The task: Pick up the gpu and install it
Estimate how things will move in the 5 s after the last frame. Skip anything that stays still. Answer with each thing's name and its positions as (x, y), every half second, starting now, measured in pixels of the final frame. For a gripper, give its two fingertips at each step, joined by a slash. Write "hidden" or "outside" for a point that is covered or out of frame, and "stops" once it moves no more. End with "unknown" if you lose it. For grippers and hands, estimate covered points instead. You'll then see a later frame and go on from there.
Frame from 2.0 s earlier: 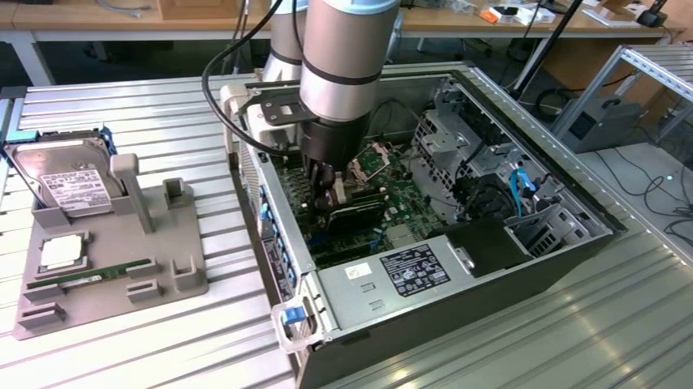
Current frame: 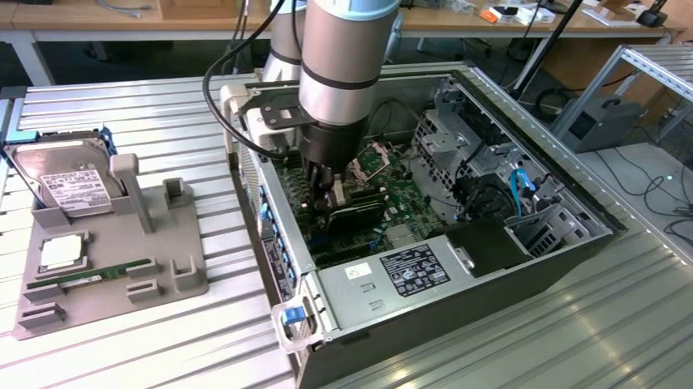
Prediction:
gripper: (374, 206)/(374, 206) (373, 206)/(373, 206) (374, 202)/(374, 202) (373, 198)/(373, 198) (364, 198)/(364, 199) (358, 199)/(358, 199) (354, 200)/(354, 200) (351, 200)/(352, 200) (346, 201)/(347, 201) (353, 203)/(353, 203) (361, 203)/(361, 204)

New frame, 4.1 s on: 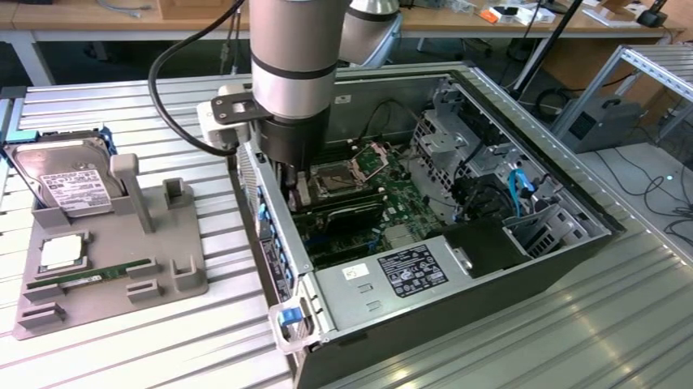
gripper: (347, 202)/(347, 202) (355, 203)/(355, 203) (362, 204)/(362, 204) (364, 208)/(364, 208) (368, 208)/(368, 208) (389, 205)/(389, 205) (400, 201)/(400, 201) (407, 195)/(408, 195) (417, 188)/(417, 189) (420, 184)/(420, 184) (427, 181)/(427, 181)

